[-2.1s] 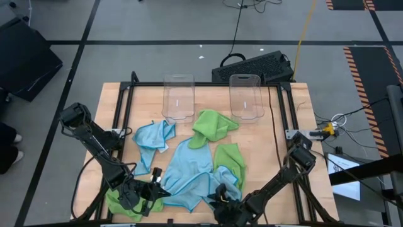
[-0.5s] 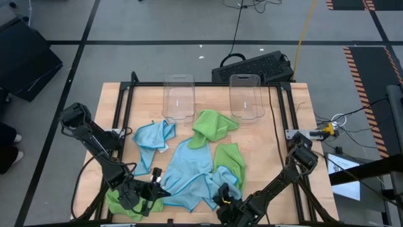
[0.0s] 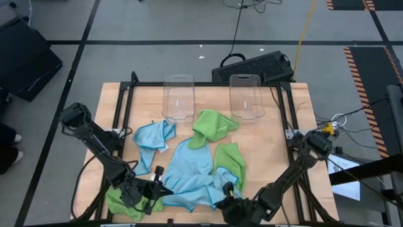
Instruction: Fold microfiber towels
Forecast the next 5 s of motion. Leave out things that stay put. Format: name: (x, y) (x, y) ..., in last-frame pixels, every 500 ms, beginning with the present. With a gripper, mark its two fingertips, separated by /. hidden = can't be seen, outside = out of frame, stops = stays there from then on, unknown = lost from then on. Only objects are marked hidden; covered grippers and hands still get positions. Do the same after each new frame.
robot's right gripper: (215, 204)/(215, 204) (222, 208)/(222, 207) (224, 202)/(223, 199) (222, 194)/(222, 188) (216, 216)/(215, 208) (217, 223)/(215, 215) (222, 217)/(220, 209) (224, 221)/(221, 213) (221, 211)/(219, 204) stops

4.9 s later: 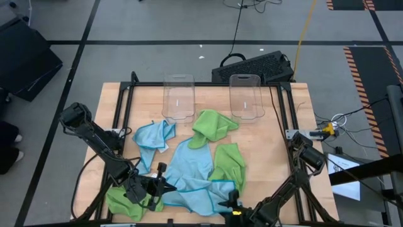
blue microfiber towel: (208, 196) (208, 196) (208, 196) (208, 196) (207, 196) (207, 195) (203, 196) (201, 195) (199, 170) (200, 126) (198, 129)
robot's left gripper: (177, 190)/(177, 190) (177, 190)/(177, 190) (177, 189)/(177, 190) (177, 190)/(177, 190) (177, 190)/(177, 190) (179, 193)/(179, 194) (178, 194)/(178, 194) (170, 196)/(169, 196) (174, 172)/(174, 173) (166, 102)/(166, 102) (169, 134)/(169, 134)
robot's right gripper: (219, 210)/(218, 202) (217, 212)/(216, 203) (214, 211)/(213, 202) (213, 209)/(213, 205) (213, 206)/(213, 206) (213, 207)/(213, 207) (219, 209)/(219, 209) (222, 210)/(222, 210) (217, 173)/(217, 173) (230, 105)/(230, 105) (225, 135)/(225, 135)

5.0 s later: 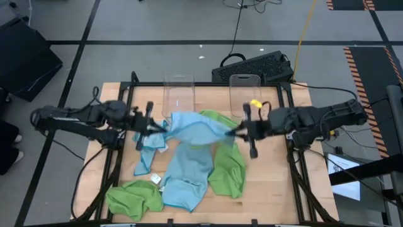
blue microfiber towel: (198, 129) (194, 158) (197, 166) (194, 168) (189, 173) (193, 179) (193, 182) (191, 184) stops
robot's left gripper: (169, 134)/(169, 134) (160, 172)/(160, 172) (152, 183)/(152, 183) (150, 185)/(150, 185) (151, 183)/(151, 183) (145, 187)/(145, 187) (147, 193)/(147, 194) (156, 188)/(151, 196) (163, 192)/(159, 202) (183, 185)/(181, 197) (210, 183)/(208, 205)
robot's right gripper: (225, 135)/(225, 135) (231, 163)/(231, 163) (231, 176)/(231, 176) (235, 169)/(235, 169) (210, 171)/(210, 170) (220, 204)/(220, 203) (220, 201)/(220, 201) (222, 199)/(222, 199) (221, 197)/(221, 197) (219, 192)/(219, 192) (217, 188)/(217, 187)

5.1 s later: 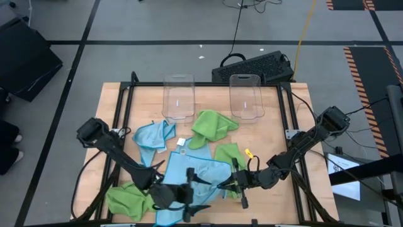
robot's left gripper: (213, 184)/(212, 205) (215, 176)/(216, 189) (216, 180)/(216, 188) (216, 187)/(216, 187) (215, 190)/(215, 191) (207, 192)/(207, 192) (200, 185)/(200, 185) (196, 188)/(196, 188) (193, 191)/(193, 191) stops
robot's right gripper: (217, 186)/(217, 186) (217, 186)/(217, 185) (216, 184)/(216, 184) (216, 184)/(216, 184) (220, 193)/(218, 183) (227, 194)/(226, 182) (227, 212)/(225, 202) (212, 198)/(213, 191) (220, 181)/(222, 175) (227, 166)/(230, 160) (231, 173)/(233, 166)

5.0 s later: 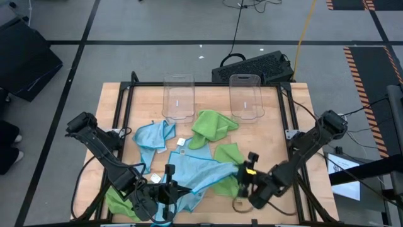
blue microfiber towel: (190, 182) (190, 182) (190, 182) (191, 182) (193, 182) (197, 179) (201, 175) (201, 160) (202, 146) (203, 132) (207, 132)
robot's left gripper: (192, 190)/(192, 191) (192, 190)/(192, 191) (192, 190)/(192, 191) (192, 190)/(192, 191) (189, 196)/(189, 196) (182, 206)/(181, 206) (181, 182)/(181, 183) (188, 142)/(188, 143) (183, 116)/(183, 116) (185, 104)/(185, 104) (191, 104)/(192, 104)
robot's right gripper: (231, 173)/(233, 166) (239, 183)/(241, 176) (236, 178)/(239, 170) (234, 173)/(237, 167) (236, 170)/(236, 170) (243, 176)/(243, 176) (254, 158)/(254, 158) (253, 141)/(253, 141) (247, 117)/(247, 117) (242, 114)/(242, 114) (248, 127)/(248, 127)

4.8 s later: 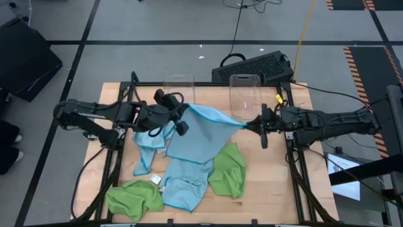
blue microfiber towel: (203, 133) (213, 131) (215, 132) (220, 129) (226, 126) (230, 129) (228, 133) (227, 123) (225, 121) (224, 128) (227, 125)
robot's left gripper: (189, 105)/(189, 105) (192, 103)/(192, 103) (196, 108)/(196, 108) (205, 90)/(205, 90) (206, 95)/(206, 95) (203, 121)/(203, 122) (200, 128)/(200, 128) (201, 106)/(201, 106) (195, 102)/(195, 102) (184, 132)/(184, 132) (194, 118)/(194, 118)
robot's right gripper: (243, 126)/(243, 126) (257, 121)/(257, 121) (258, 115)/(258, 115) (261, 101)/(261, 101) (262, 107)/(262, 107) (264, 122)/(264, 122) (267, 125)/(267, 125) (264, 112)/(264, 112) (266, 106)/(266, 106) (272, 114)/(272, 114) (266, 96)/(266, 96)

